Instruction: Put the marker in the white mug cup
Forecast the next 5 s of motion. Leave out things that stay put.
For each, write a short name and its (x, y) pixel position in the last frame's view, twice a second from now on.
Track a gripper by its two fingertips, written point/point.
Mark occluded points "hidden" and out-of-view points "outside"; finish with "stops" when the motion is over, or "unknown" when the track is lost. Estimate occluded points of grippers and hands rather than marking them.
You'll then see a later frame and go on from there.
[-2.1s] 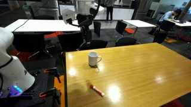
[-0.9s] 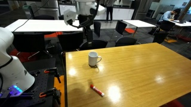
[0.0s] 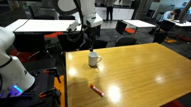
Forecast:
gripper: (92, 51)/(95, 43) (90, 59)/(96, 51) (91, 66)/(97, 57) (92, 74)/(99, 64) (92, 79)/(100, 70) (94, 82)/(101, 73) (94, 84)/(101, 75) (93, 87)/(100, 78) (92, 90)/(100, 81) (92, 92)/(100, 83) (93, 93)/(100, 84)

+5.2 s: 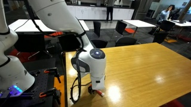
red and white marker: (97, 90) (97, 90) (97, 90) (98, 89) (100, 87) (103, 79) (104, 69) (106, 62) (111, 57) (115, 53) (116, 51)
gripper: (93, 93)/(101, 85) (95, 93)/(101, 86) (96, 92)/(100, 88) (97, 91)/(99, 89) (99, 89)/(101, 87) (103, 82)/(104, 80) (103, 71)/(104, 69) (107, 61)/(107, 59) (111, 57)/(110, 56) (116, 54)/(116, 53) (119, 50)/(119, 49)

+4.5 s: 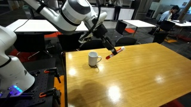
red and white marker: (115, 53) (116, 52) (117, 50) (117, 49) (114, 49) (111, 49) (109, 46) (107, 44) (103, 46) (100, 47) (98, 48)
gripper: (116, 54)/(116, 53) (119, 50)/(119, 49) (117, 50)/(117, 50) (117, 50)/(117, 50) (116, 50)/(116, 50) (111, 50)/(111, 50) (109, 46)/(110, 46) (106, 45)/(107, 45) (102, 48)/(103, 47) (100, 47)/(100, 47) (97, 48)/(98, 48)

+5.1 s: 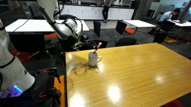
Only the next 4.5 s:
red and white marker: (97, 48) (96, 52) (94, 56) (93, 59) stops
gripper: (97, 49)/(98, 48) (96, 52)/(97, 52) (95, 52)/(97, 51) (95, 48)/(98, 45) (96, 43)/(99, 40) (97, 41)/(99, 37) (99, 38)/(98, 34) (97, 37)/(94, 32) (95, 42)/(90, 38) (95, 46)/(90, 41)

